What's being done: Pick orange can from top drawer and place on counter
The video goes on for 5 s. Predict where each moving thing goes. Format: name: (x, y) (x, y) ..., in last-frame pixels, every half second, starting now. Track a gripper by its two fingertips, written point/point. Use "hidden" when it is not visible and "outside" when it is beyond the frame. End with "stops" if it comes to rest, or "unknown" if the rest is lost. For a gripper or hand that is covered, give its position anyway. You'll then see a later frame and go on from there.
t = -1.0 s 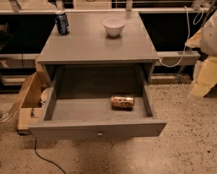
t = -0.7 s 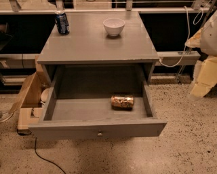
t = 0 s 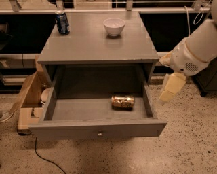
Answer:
orange can: (123, 102) (123, 102) (123, 102) (123, 102) (123, 102) (123, 102) (123, 102) (122, 102) (122, 104) (126, 98) (133, 85)
robot gripper: (161, 102)/(160, 60) (155, 103)/(154, 64) (147, 108)/(149, 71) (136, 112)/(139, 78) (128, 113)/(131, 82) (123, 113)/(126, 83) (120, 113)/(123, 84) (119, 114)/(121, 90) (119, 110)/(120, 97) (123, 104)/(124, 90) (130, 91)/(130, 76)

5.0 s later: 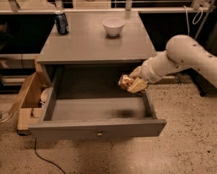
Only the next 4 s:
orange can: (133, 85) (135, 71) (134, 61) (133, 48) (134, 41) (135, 39) (134, 39) (132, 40) (132, 40)
robot gripper: (130, 91)/(130, 76) (133, 79)/(132, 62) (131, 69)/(131, 52) (129, 54)/(131, 38) (129, 47)/(133, 33) (129, 44)/(134, 32) (128, 44)/(133, 32) (126, 44)/(133, 32) (123, 46)/(133, 29)

